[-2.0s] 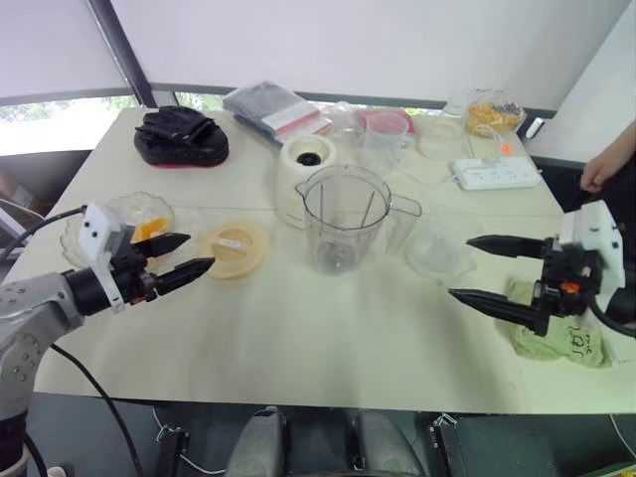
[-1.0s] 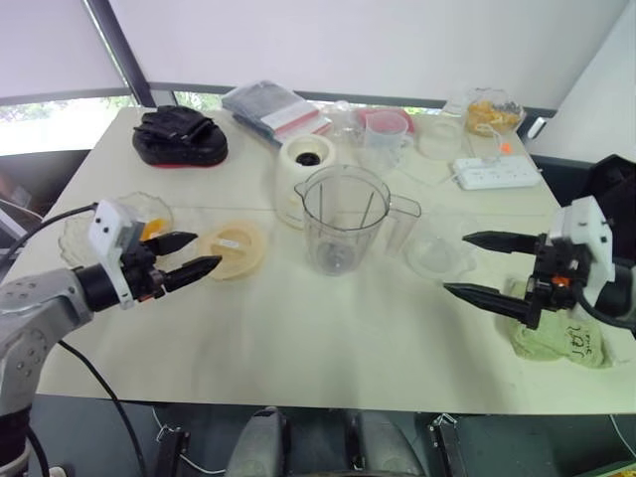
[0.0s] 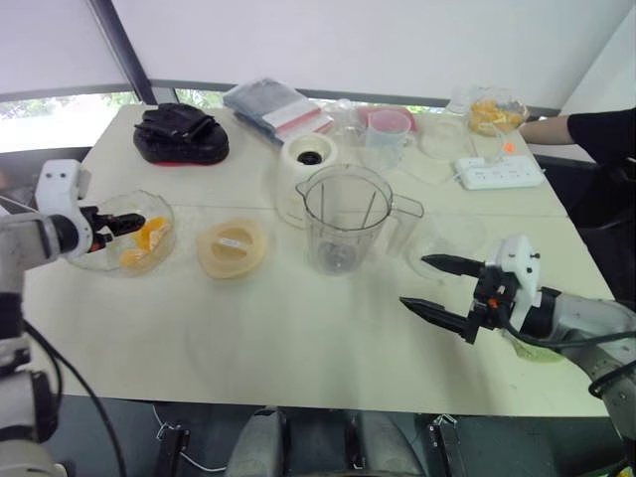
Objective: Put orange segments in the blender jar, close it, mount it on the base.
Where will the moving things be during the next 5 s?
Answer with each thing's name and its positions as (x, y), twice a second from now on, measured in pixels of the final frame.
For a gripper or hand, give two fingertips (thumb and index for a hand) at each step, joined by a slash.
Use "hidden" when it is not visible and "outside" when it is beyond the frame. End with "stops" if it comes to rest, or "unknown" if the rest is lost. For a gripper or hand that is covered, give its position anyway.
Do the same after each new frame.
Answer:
white tissue: hidden hidden hidden (606, 221) (602, 232) (589, 235) (583, 230) (588, 229) (589, 235) (588, 235) (583, 229)
left gripper: (139, 217)/(146, 221) (133, 229)/(140, 236) (152, 223)/(159, 230) (136, 225)/(143, 232) (145, 231)/(152, 237) (144, 229)/(151, 236) (141, 231)/(148, 239) (139, 228)/(146, 236) (144, 225)/(152, 233) (151, 229)/(155, 233) (157, 228)/(159, 231)
human hand: (521, 127)/(516, 131) (523, 121)/(516, 126) (544, 173)/(536, 164) (606, 214)/(596, 208) (596, 216)/(585, 210) (577, 221)/(568, 214) (573, 222)/(566, 208) (589, 222)/(569, 214) (589, 229)/(575, 219) (581, 234)/(566, 213) (575, 225)/(572, 214)

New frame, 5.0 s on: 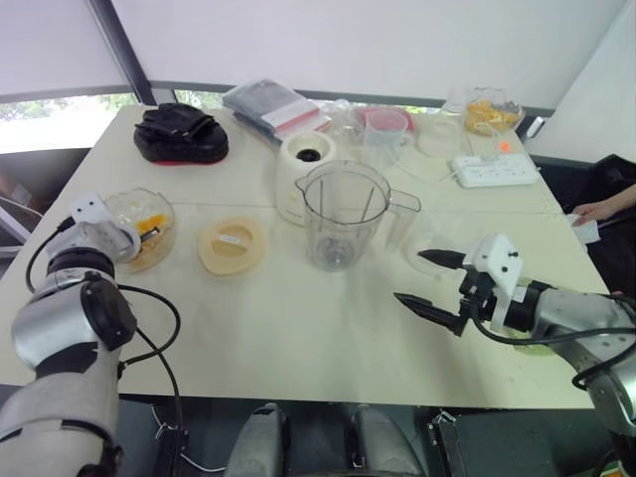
white tissue: (583, 229) (583, 228) (609, 238) hidden hidden hidden hidden hidden hidden hidden hidden
left gripper: (157, 228)/(159, 231) (160, 227)/(163, 231) (165, 216)/(168, 219) (148, 214)/(156, 221) (156, 220)/(164, 228) (160, 221)/(168, 229) (163, 227)/(170, 235) (165, 228)/(171, 235) (168, 229)/(173, 235) (170, 230)/(174, 234) (167, 226)/(170, 230)
human hand: (575, 225)/(572, 214) (582, 222)/(571, 214) (630, 223)/(598, 222) outside outside outside outside outside outside outside outside

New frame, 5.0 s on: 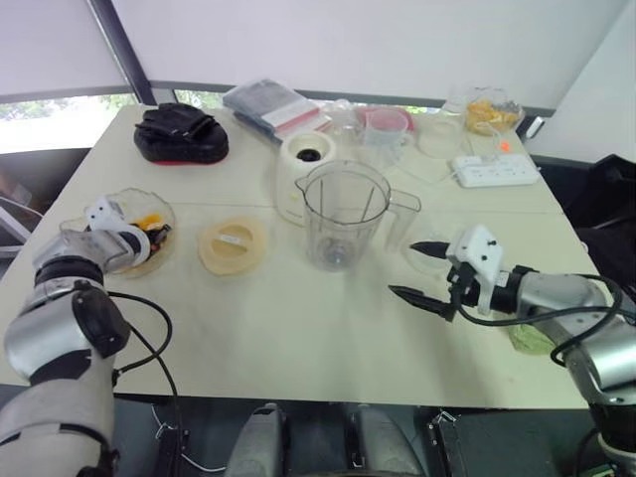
orange segment: (153, 236) (149, 235) (162, 209) (206, 148) (250, 87) (298, 123) (321, 181) (342, 236) (342, 236) (343, 236) (346, 233)
left gripper: (167, 226)/(170, 230) (153, 226)/(156, 230) (162, 201)/(165, 205) (207, 142)/(210, 147) (251, 83)/(255, 88) (301, 107)/(308, 115) (325, 143)/(338, 155) (348, 163)/(366, 180) (330, 106)/(340, 112) (275, 202)/(293, 229) (270, 194)/(292, 216)
right gripper: (408, 245)/(388, 286) (404, 242)/(384, 283) (404, 241)/(383, 281) (407, 248)/(384, 286) (410, 254)/(384, 291) (421, 265)/(391, 298) (428, 269)/(394, 299) (434, 272)/(396, 300) (434, 266)/(396, 294) (508, 255)/(457, 262) (508, 245)/(458, 245)

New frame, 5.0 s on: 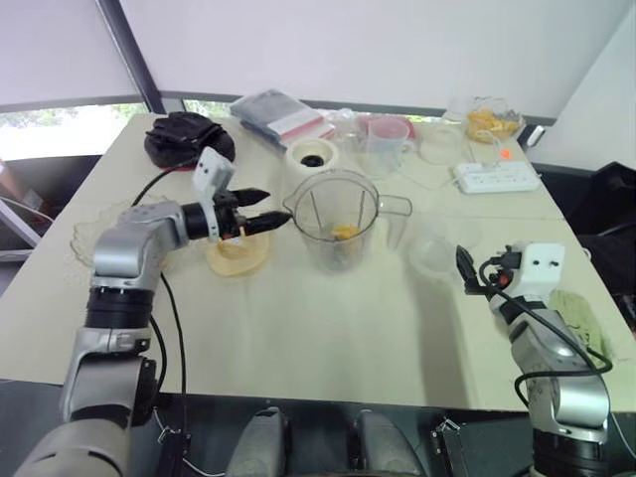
scalloped glass bowl: (127, 236) (119, 237) (117, 237) (117, 237) (117, 237) (117, 237) (117, 237) (117, 237) (117, 237) (110, 237) (105, 238)
clear blender jar: (339, 220) (360, 214) (350, 214) (344, 216) (344, 216) (344, 216) (344, 216) (344, 216) (344, 216) (340, 213) (339, 213)
translucent measuring cup: (442, 243) (442, 243) (442, 243) (442, 243) (443, 243) (445, 243) (445, 244) (447, 246) (448, 248) (501, 185) (466, 147)
left gripper: (270, 194)/(292, 216) (271, 179)/(295, 190) (266, 185)/(284, 198) (265, 204)/(281, 222) (265, 207)/(282, 228) (262, 207)/(280, 228) (262, 209)/(281, 229) (261, 208)/(281, 228) (260, 207)/(280, 227) (267, 211)/(287, 231) (270, 211)/(290, 232)
right gripper: (508, 245)/(458, 245) (509, 253)/(459, 252) (504, 263)/(455, 260) (503, 260)/(455, 256) (505, 261)/(460, 259) (511, 251)/(475, 250) (505, 247)/(477, 249) (499, 245)/(483, 246) (494, 242)/(488, 243) (546, 178)/(539, 179) (522, 122)/(515, 124)

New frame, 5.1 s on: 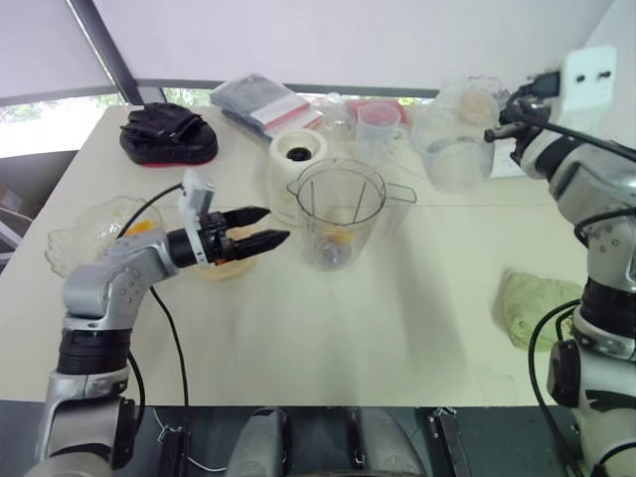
translucent measuring cup: (454, 141) (435, 136) (411, 123) (393, 125) (385, 125) (385, 124) (385, 129) (392, 131) (429, 143) (489, 182) (485, 225)
right gripper: (513, 111)/(506, 113) (486, 98)/(480, 102) (458, 89)/(452, 94) (434, 89)/(428, 94) (422, 87)/(416, 93) (421, 87)/(415, 93) (418, 90)/(412, 96) (432, 97)/(426, 101) (476, 122)/(469, 125) (533, 178)/(526, 179) (522, 226)/(515, 226)

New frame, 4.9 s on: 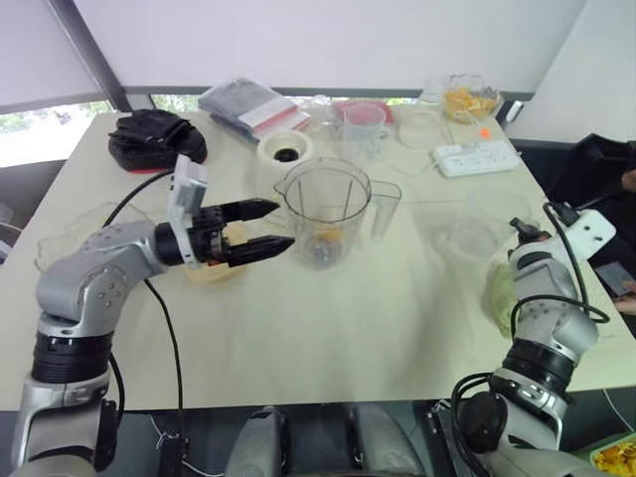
orange segment: (329, 234) (329, 234) (329, 234) (329, 234) (331, 234) (337, 235) stops
scalloped glass bowl: (97, 244) (97, 244) (97, 244) (97, 244) (101, 243) (109, 240) (113, 238) stops
clear blender jar: (329, 213) (329, 213) (329, 213) (329, 213) (332, 213) (339, 214) (344, 213) stops
translucent measuring cup: (489, 224) (470, 231) (461, 232) (461, 233) (465, 234) (471, 236) (476, 237) stops
left gripper: (280, 206)/(295, 241) (280, 213)/(296, 249) (280, 211)/(297, 246) (280, 210)/(297, 244) (276, 214)/(292, 247) (255, 212)/(269, 244) (226, 203)/(232, 238) (221, 222)/(220, 259) (222, 221)/(221, 257) (229, 225)/(230, 254) (236, 229)/(238, 252)
right gripper: (526, 226)/(519, 226) (508, 230)/(501, 230) (520, 232)/(493, 234) (534, 240)/(491, 240) (531, 259)/(486, 262) (483, 272)/(444, 290) (402, 263)/(374, 301) (393, 255)/(364, 290) (400, 253)/(373, 291) (405, 257)/(377, 293) (410, 260)/(381, 296)

